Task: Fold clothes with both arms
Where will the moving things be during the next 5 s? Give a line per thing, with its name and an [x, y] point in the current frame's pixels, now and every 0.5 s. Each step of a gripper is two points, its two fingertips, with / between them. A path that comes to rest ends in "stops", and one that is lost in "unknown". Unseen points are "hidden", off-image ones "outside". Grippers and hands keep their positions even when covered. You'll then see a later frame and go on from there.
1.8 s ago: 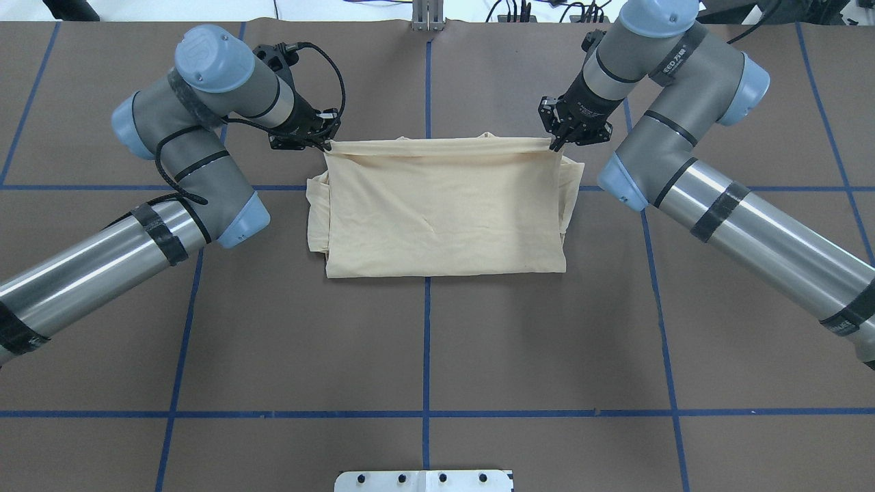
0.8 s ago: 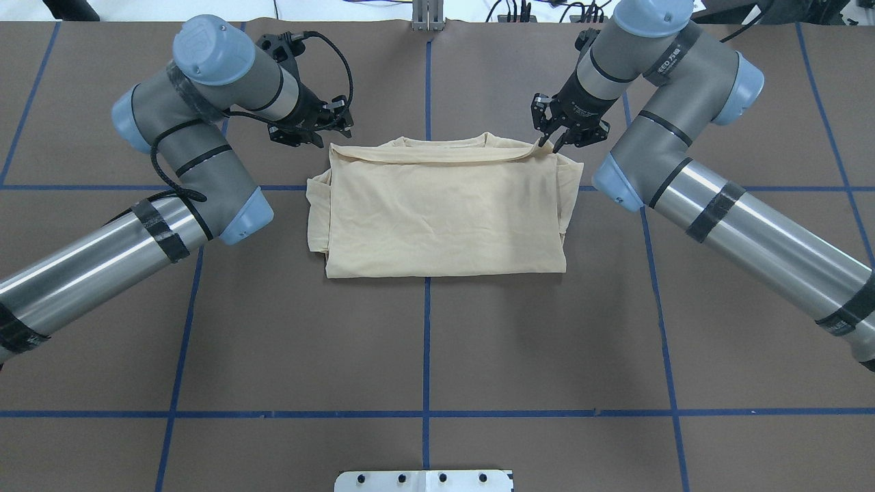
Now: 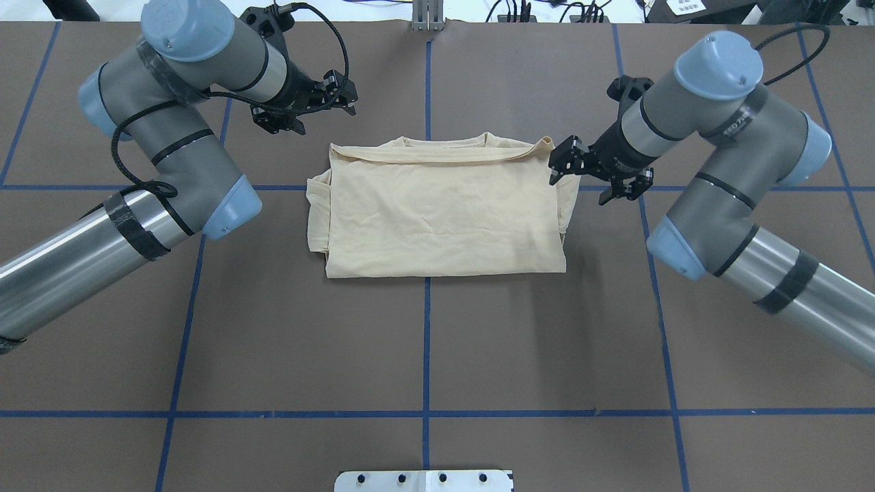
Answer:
robot's right gripper: [552, 179]/[597, 196] [542, 244]/[589, 259] [535, 272]/[579, 284] [542, 278]/[561, 283] [552, 277]/[552, 277] [564, 282]/[564, 282] [560, 272]/[560, 272] [547, 253]/[574, 262] [537, 251]/[583, 265] [538, 258]/[572, 268] [548, 266]/[554, 268]

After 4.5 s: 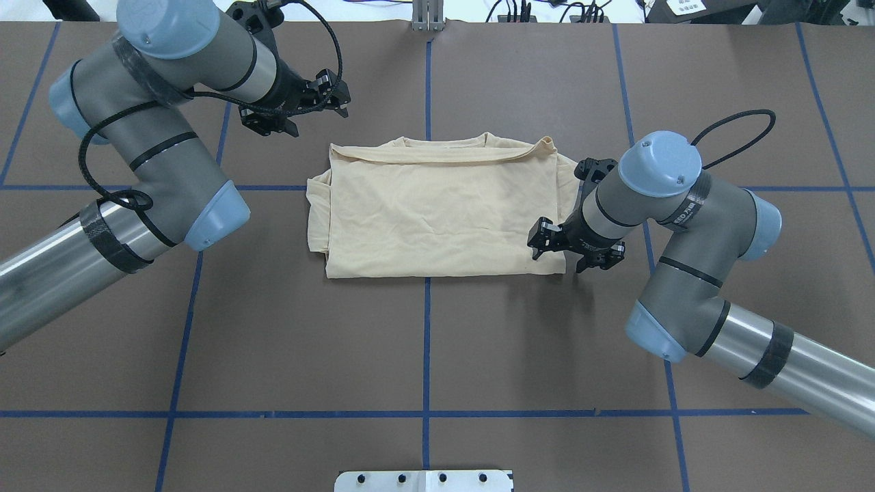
cream T-shirt: [443, 208] [443, 208] [444, 211] [450, 221] [475, 250] [499, 281] [520, 323] [531, 343] stops
robot's left gripper: [298, 131]/[343, 114] [297, 131]/[342, 114] [297, 130]/[342, 114] [296, 128]/[341, 111] [293, 129]/[338, 112] [290, 130]/[335, 114] [284, 130]/[329, 113] [278, 131]/[324, 114] [277, 132]/[324, 114] [293, 179]/[341, 160] [354, 281]/[400, 258]
robot's right gripper: [537, 257]/[574, 268] [547, 265]/[556, 268] [553, 269]/[554, 269] [570, 282]/[571, 282] [590, 324]/[590, 324] [604, 390]/[605, 390] [599, 454]/[600, 454] [589, 481]/[594, 483] [553, 426]/[597, 444] [547, 326]/[607, 348] [572, 265]/[631, 278]

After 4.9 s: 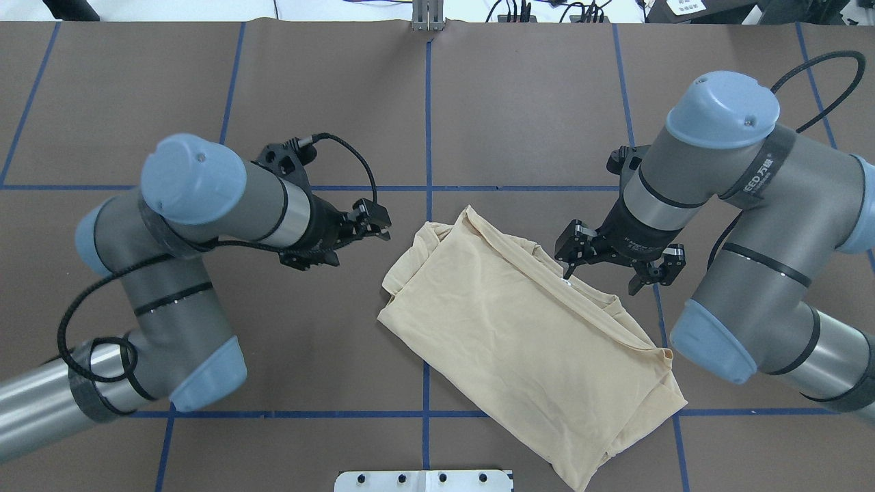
robot's left gripper: [339, 257]/[385, 235] [376, 329]/[421, 306] [368, 341]/[413, 320] [366, 341]/[409, 320] [363, 330]/[405, 311] [371, 325]/[410, 307] [371, 321]/[409, 304] [377, 319]/[407, 306] [381, 318]/[406, 307] [392, 316]/[404, 310] [396, 295]/[396, 294]
robot's right gripper: [567, 278]/[626, 292] [576, 237]/[635, 249] [572, 228]/[629, 239] [572, 227]/[630, 238] stops

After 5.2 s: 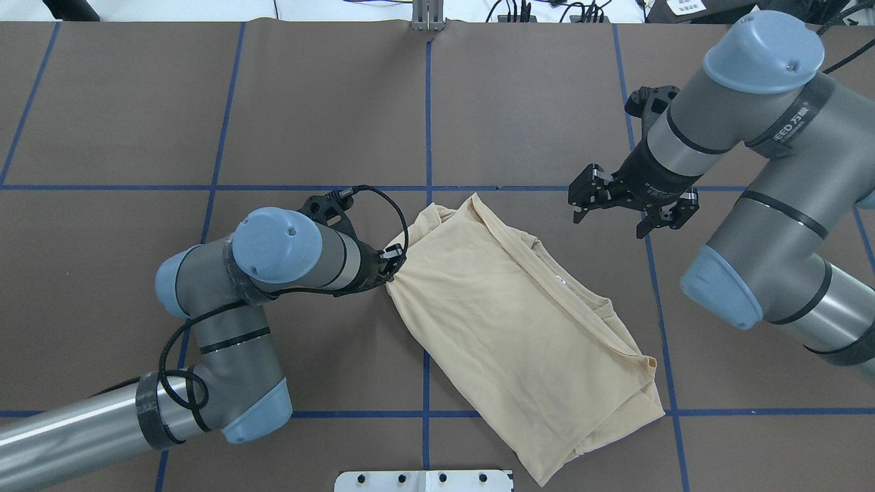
cream T-shirt: [522, 335] [488, 313] [461, 280] [444, 257] [433, 240] stops
robot's left gripper: [388, 277]/[389, 276] [375, 218]/[376, 217] [376, 171]/[377, 170] [372, 138]/[373, 137] [370, 125]/[371, 124] [353, 118]/[373, 108] [320, 110]/[363, 88] [273, 132]/[320, 113] [260, 144]/[308, 126] stops
robot's right gripper: [577, 220]/[635, 233] [580, 215]/[637, 229] [582, 212]/[639, 226] [585, 207]/[642, 221] [585, 207]/[642, 221] [583, 203]/[640, 216] [551, 203]/[606, 211] [493, 236]/[546, 235] [473, 274]/[524, 267] [479, 294]/[529, 286] [486, 301]/[536, 292]

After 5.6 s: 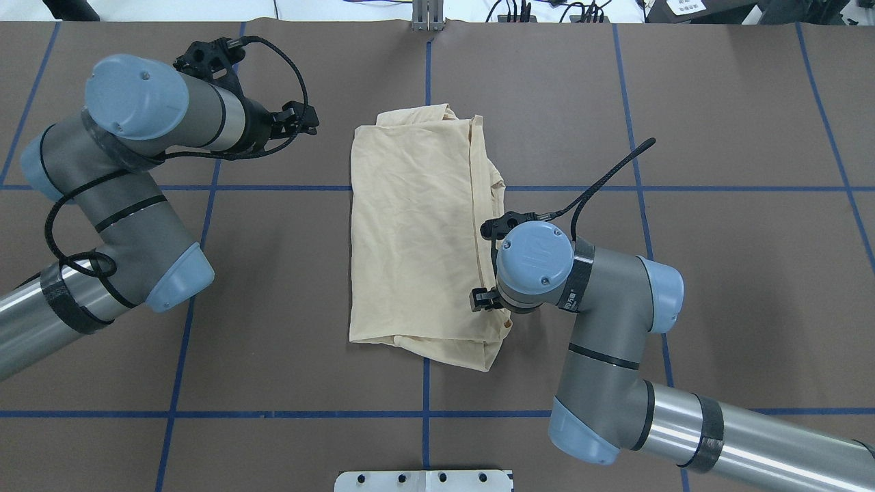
robot's left gripper: [265, 148]/[312, 130] [268, 147]/[315, 129] [270, 146]/[317, 128] [270, 146]/[317, 127] [270, 145]/[317, 127] [282, 153]/[329, 135] [314, 228]/[355, 204] [343, 305]/[383, 280] [348, 333]/[388, 308] [344, 340]/[384, 317] [351, 345]/[388, 324]
robot's right gripper: [492, 305]/[541, 296] [507, 300]/[556, 290] [531, 297]/[580, 285] [516, 258]/[566, 248] [491, 212]/[540, 201] [483, 201]/[531, 193] [477, 215]/[527, 215] [477, 217]/[529, 224] stops

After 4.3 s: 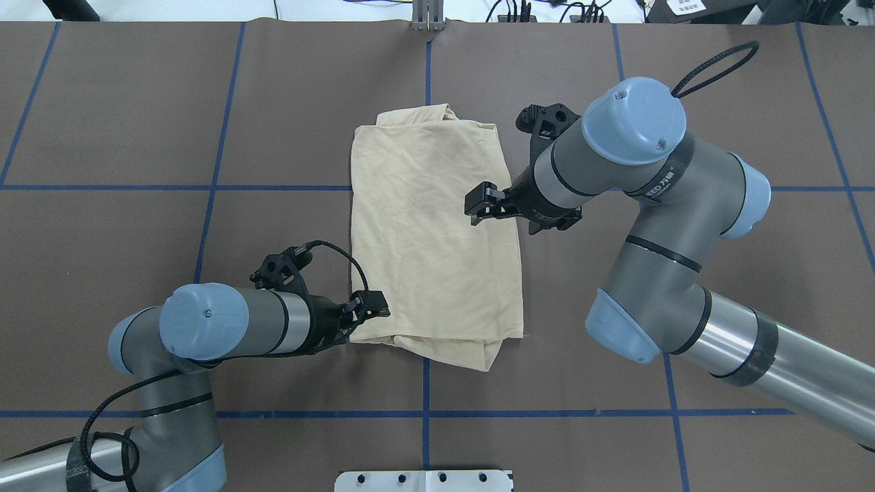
robot's left gripper: [344, 337]/[384, 313] [348, 345]/[387, 322] [359, 342]/[385, 328] [366, 339]/[381, 331] [362, 338]/[381, 327] [361, 336]/[380, 324] [366, 332]/[375, 327] [372, 325]/[373, 325] [376, 323]/[377, 322] stops
robot's right gripper: [475, 221]/[528, 229] [475, 221]/[528, 230] [475, 221]/[528, 229] [478, 222]/[531, 231] [480, 222]/[532, 231] [483, 225]/[536, 233] [485, 226]/[538, 234] [486, 228]/[538, 236] [481, 254]/[532, 269] [471, 299]/[519, 322] [472, 325]/[520, 348]

